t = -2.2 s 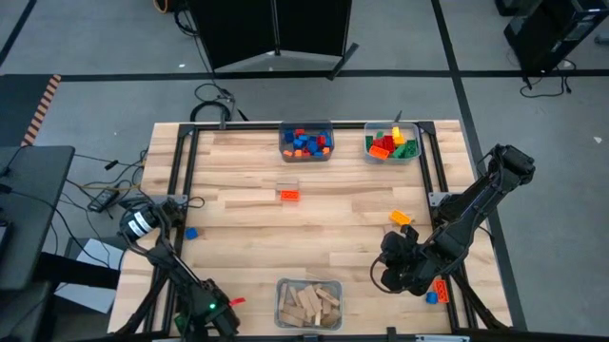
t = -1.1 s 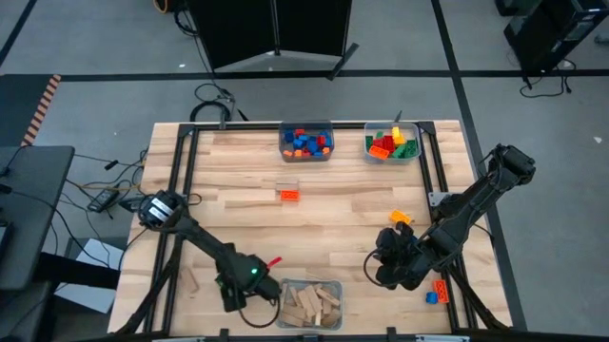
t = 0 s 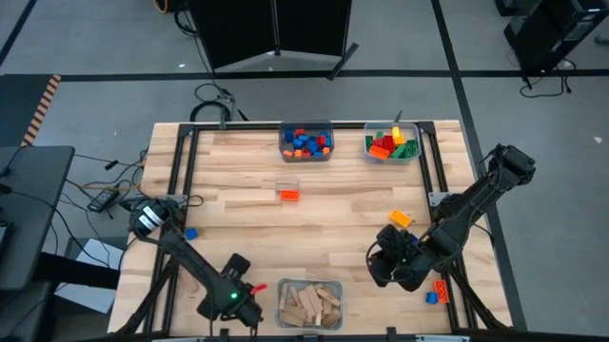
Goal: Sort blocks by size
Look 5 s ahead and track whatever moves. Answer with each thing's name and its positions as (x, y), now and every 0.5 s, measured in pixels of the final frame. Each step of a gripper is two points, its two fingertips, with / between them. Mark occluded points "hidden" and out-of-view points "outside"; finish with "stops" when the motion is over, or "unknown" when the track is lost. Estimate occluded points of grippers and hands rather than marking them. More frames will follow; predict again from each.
green toy brick: hidden hidden hidden hidden (326, 183) (337, 161) (335, 155) (334, 150) (335, 145) (345, 131) (364, 123)
robot's left gripper: (227, 277)/(219, 289) (222, 275)/(217, 284) (224, 261)/(223, 270) (289, 215)/(293, 224) (324, 177)/(327, 186) (339, 165)/(339, 174) (338, 162)/(335, 170) (338, 158)/(335, 165) (340, 153)/(337, 162) (337, 136)/(334, 148) (326, 132)/(325, 142)
robot's right gripper: (369, 260)/(372, 257) (368, 261)/(371, 258) (371, 260)/(373, 256) (393, 235)/(395, 231) (387, 207)/(390, 203) (356, 177)/(363, 170) (328, 162)/(338, 144) (322, 153)/(328, 142) (322, 149)/(327, 141) (329, 129)/(335, 122) (361, 113)/(369, 111)

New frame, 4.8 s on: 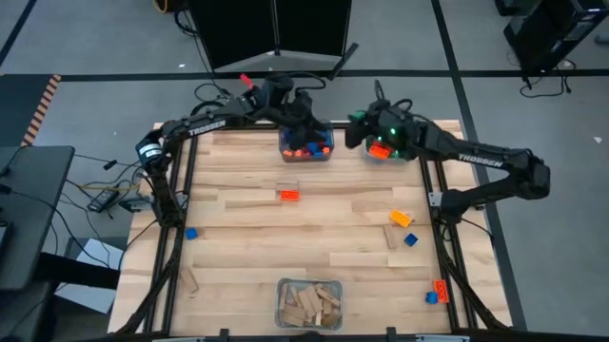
green toy brick: (360, 116) (371, 133) (375, 140) (374, 140) stops
robot's left gripper: (327, 131)/(327, 141) (325, 133)/(325, 142) (323, 136)/(323, 145) (324, 137)/(325, 146) (328, 144)/(331, 156) (331, 166)/(336, 179) (329, 196)/(334, 211) (328, 206)/(334, 221) (328, 206)/(334, 220) (328, 206)/(334, 220) (325, 208)/(330, 224)
robot's right gripper: (348, 116)/(355, 113) (364, 120)/(372, 120) (368, 133)/(377, 133) (376, 130)/(390, 129) (395, 174)/(407, 171) (404, 227)/(416, 219) (426, 292)/(432, 279) (430, 304)/(433, 290) (431, 308)/(433, 293) (432, 307)/(433, 296) (420, 303)/(422, 294)

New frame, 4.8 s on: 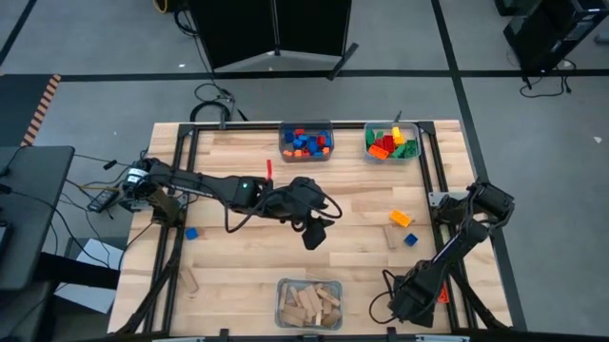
robot's left gripper: (328, 206)/(334, 221) (318, 201)/(321, 217) (272, 167)/(275, 182) (234, 147)/(241, 161) (225, 147)/(232, 160) (225, 146)/(232, 160) (225, 146)/(232, 159) (232, 149)/(238, 161) (241, 163)/(244, 175) (243, 171)/(246, 184) (243, 169)/(246, 182)
robot's right gripper: (430, 306)/(432, 296) (406, 292)/(409, 283) (357, 216)/(364, 211) (306, 151)/(314, 147) (302, 143)/(312, 141) (322, 150)/(332, 144) (346, 191)/(359, 183) (393, 242)/(408, 233) (406, 245)/(419, 235) (405, 246)/(417, 235) (407, 246)/(414, 240)

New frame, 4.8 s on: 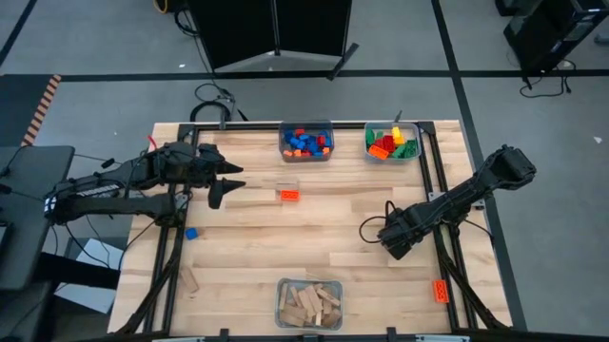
robot's left gripper: (244, 170)/(246, 183) (244, 169)/(246, 182) (246, 176)/(245, 190) (244, 176)/(244, 191) (235, 174)/(236, 189) (234, 171)/(237, 185) (206, 196)/(212, 208) (200, 211)/(207, 224) (197, 226)/(203, 238) (194, 228)/(200, 240) (187, 228)/(189, 241)
robot's right gripper: (405, 246)/(415, 236) (406, 242)/(412, 236) (362, 190)/(370, 185) (314, 140)/(320, 136) (309, 141)/(324, 132) (327, 160)/(338, 147) (357, 216)/(370, 206) (371, 246)/(383, 238) (376, 254)/(387, 245) (374, 253)/(385, 245) (370, 254)/(380, 246)

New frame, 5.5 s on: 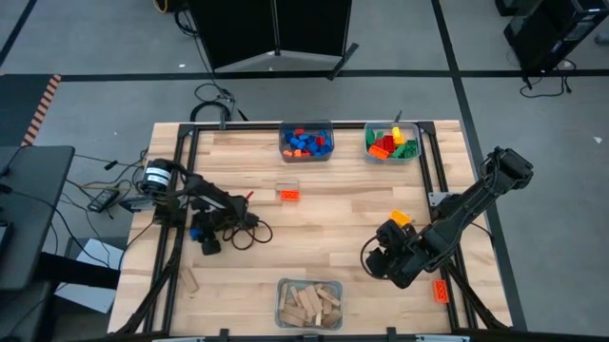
small blue block: (194, 234) hidden hidden hidden hidden hidden hidden (285, 147) stops
robot's left gripper: (192, 232)/(194, 239) (247, 216)/(249, 223) (290, 145)/(294, 152) (284, 138)/(289, 148) (283, 130)/(288, 141) (291, 150)/(293, 163) (294, 175)/(296, 188) (281, 203)/(283, 216) (255, 202)/(257, 214) (252, 202)/(254, 215) (248, 203)/(250, 215)
robot's right gripper: (370, 254)/(380, 245) (370, 253)/(379, 243) (365, 239)/(375, 232) (359, 213)/(370, 209) (356, 201)/(367, 199) (355, 197)/(366, 195) (355, 208)/(366, 204) (342, 222)/(350, 213) (303, 210)/(308, 196) (281, 207)/(284, 188) (287, 205)/(291, 189)

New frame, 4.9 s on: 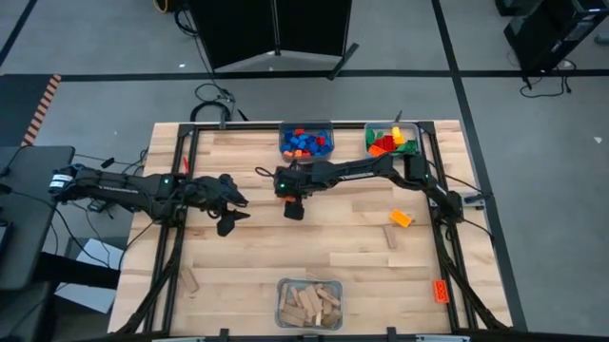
large orange brick: (287, 196) (290, 197) (293, 199) (296, 200) hidden hidden hidden (405, 142) hidden hidden hidden
robot's left gripper: (249, 203)/(250, 216) (248, 199)/(250, 212) (248, 198)/(250, 210) (249, 197)/(252, 209) (252, 188)/(255, 200) (251, 177)/(257, 189) (251, 177)/(257, 189) (241, 179)/(246, 192) (226, 207)/(230, 220) (213, 245)/(212, 260) (203, 264)/(195, 278)
robot's right gripper: (287, 206)/(291, 189) (289, 202)/(291, 194) (290, 217)/(292, 207) (309, 217)/(312, 210) (346, 182)/(352, 176) (391, 147)/(401, 147) (398, 139)/(411, 139) (396, 139)/(412, 138) (390, 141)/(406, 138) (383, 142)/(398, 138) (365, 170)/(379, 168)

